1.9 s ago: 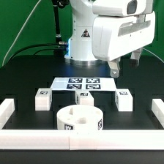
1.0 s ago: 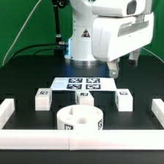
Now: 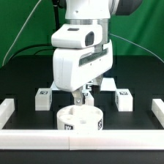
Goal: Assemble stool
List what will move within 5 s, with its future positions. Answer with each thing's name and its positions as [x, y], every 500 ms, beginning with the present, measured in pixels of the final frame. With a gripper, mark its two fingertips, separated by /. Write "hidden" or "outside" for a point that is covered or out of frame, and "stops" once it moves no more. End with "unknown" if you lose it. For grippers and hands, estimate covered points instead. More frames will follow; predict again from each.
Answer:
round white stool seat: [80, 120] [80, 120] [83, 121] [82, 123] [80, 123] [83, 123] [128, 123] [136, 124] [140, 124] [143, 124] [142, 123]
gripper: [81, 103]/[94, 94] [81, 104]/[94, 94] [85, 123]/[99, 112] [91, 120]/[95, 116] [92, 118]/[93, 117] [94, 118]/[95, 117] [134, 117]/[134, 116] [142, 116]/[142, 115] [148, 116]/[149, 116] [148, 117]/[149, 115] [142, 122]/[149, 111]

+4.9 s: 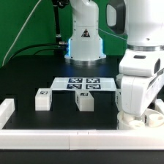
gripper: [142, 122]/[149, 111] [141, 123]/[149, 111] [140, 118]/[149, 106] [138, 96]/[148, 86] [132, 93]/[151, 86] [125, 92]/[153, 89] [113, 92]/[141, 91] [112, 91]/[139, 90] [112, 93]/[139, 92] [113, 95]/[139, 94] [115, 100]/[140, 99]

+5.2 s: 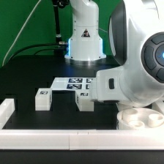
white stool leg with tags: [124, 99] [127, 99] [129, 92] [134, 81] [147, 60] [148, 67] [149, 74] [160, 90] [161, 90] [161, 93] [160, 99]
gripper: [116, 100]/[138, 99] [121, 100]/[134, 99] [122, 95]/[135, 94] [125, 79]/[140, 77] [139, 59]/[154, 56] [141, 63]/[156, 61] [140, 66]/[156, 65] [152, 81]/outside [154, 83]/outside [153, 86]/outside [154, 92]/outside

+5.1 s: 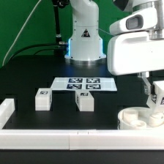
white stool leg with tags: [160, 100] [160, 102] [160, 104] [160, 103] [160, 103] [160, 103] [160, 103] [160, 103] [160, 103] [159, 104] [157, 104]
gripper: [153, 93]/outside [153, 96]/outside [153, 96]/outside [148, 97]/outside [146, 97]/outside [149, 96]/outside [148, 96]/outside [151, 97]/outside [154, 96]/outside [153, 96]/outside [155, 95]/outside

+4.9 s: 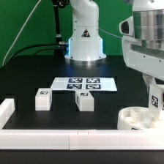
round white stool seat: [142, 122] [140, 122] [137, 122] [135, 121] [135, 121] [135, 121] [135, 121] [135, 121] [135, 121] [137, 121] [139, 122]
white stool leg with tags: [158, 104] [153, 103] [147, 103] [144, 102] [144, 102] [144, 102] [144, 102] [144, 102] [144, 102] [147, 101] [150, 103]
gripper: [155, 95]/outside outside outside [159, 80]/outside [153, 82]/outside [150, 77]/outside [143, 86]/outside [142, 90]/[157, 77] [138, 99]/[150, 89] [140, 102]/[148, 96] [138, 102]/[150, 98]

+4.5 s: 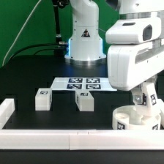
round white stool seat: [137, 121] [139, 122] [141, 123] [143, 123] stops
white stool leg with tags: [147, 101] [150, 103] [152, 105] [155, 106] [158, 107] [160, 107] stops
gripper: [140, 102]/[148, 96] [138, 102]/[150, 98] [146, 105]/[163, 104] [147, 104]/[163, 104] [160, 103]/outside [158, 103]/outside [154, 88]/outside [151, 88]/outside [146, 91]/outside [158, 98]/outside [160, 101]/[162, 90]

